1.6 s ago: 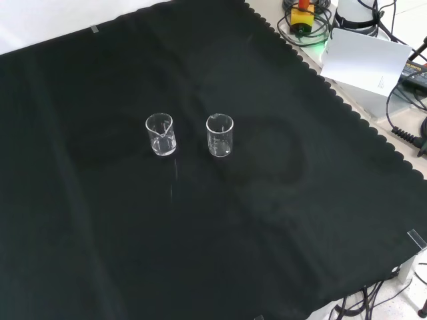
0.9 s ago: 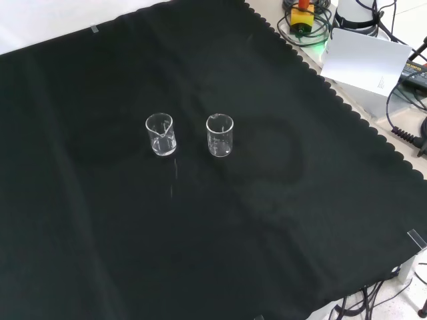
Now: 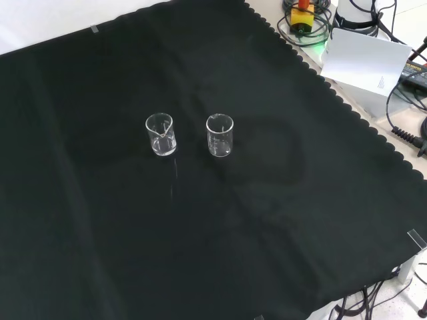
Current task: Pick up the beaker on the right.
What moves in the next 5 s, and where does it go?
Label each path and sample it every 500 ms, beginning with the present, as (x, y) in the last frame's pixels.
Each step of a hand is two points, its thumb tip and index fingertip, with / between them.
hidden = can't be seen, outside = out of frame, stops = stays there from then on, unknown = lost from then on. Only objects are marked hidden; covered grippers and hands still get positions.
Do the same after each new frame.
white five-fingered robot hand: outside outside (168, 41)/(123, 33) (165, 46)/(115, 33) (175, 87)/(129, 84) (175, 97)/(132, 98) (178, 108)/(134, 113) (182, 116)/(136, 123) (185, 121)/(142, 130) (185, 124)/(142, 130) (183, 122)/(139, 127)

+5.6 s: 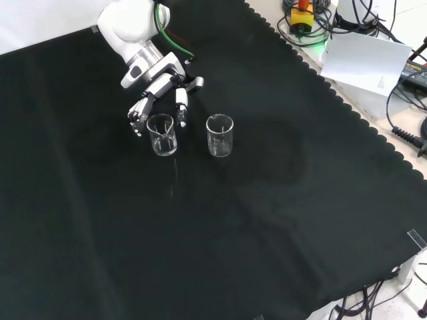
clear glass beaker with liquid: (162, 135) (162, 135) (163, 135) (161, 135) (160, 135) (161, 136) (164, 136) (168, 130) (169, 114) (169, 93) (179, 77)
white five-fingered robot hand: (182, 126)/(140, 134) (184, 127)/(142, 135) (182, 129)/(139, 138) (179, 127)/(136, 137) (179, 128)/(137, 140) (182, 130)/(140, 143) (183, 134)/(145, 145) (187, 132)/(154, 138) (191, 118)/(155, 119) (192, 101)/(154, 97) (202, 86)/(162, 82)

